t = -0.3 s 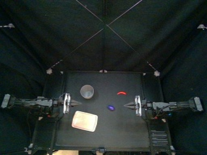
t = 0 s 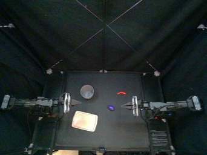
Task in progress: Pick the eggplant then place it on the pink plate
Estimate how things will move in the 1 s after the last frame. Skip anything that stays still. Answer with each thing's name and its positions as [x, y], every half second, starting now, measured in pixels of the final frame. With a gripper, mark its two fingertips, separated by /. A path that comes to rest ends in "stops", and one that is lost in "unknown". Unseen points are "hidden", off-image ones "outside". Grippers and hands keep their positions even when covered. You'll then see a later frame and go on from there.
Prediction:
right gripper: [121, 106]/[121, 106] [115, 108]/[115, 105] [112, 112]/[114, 104]

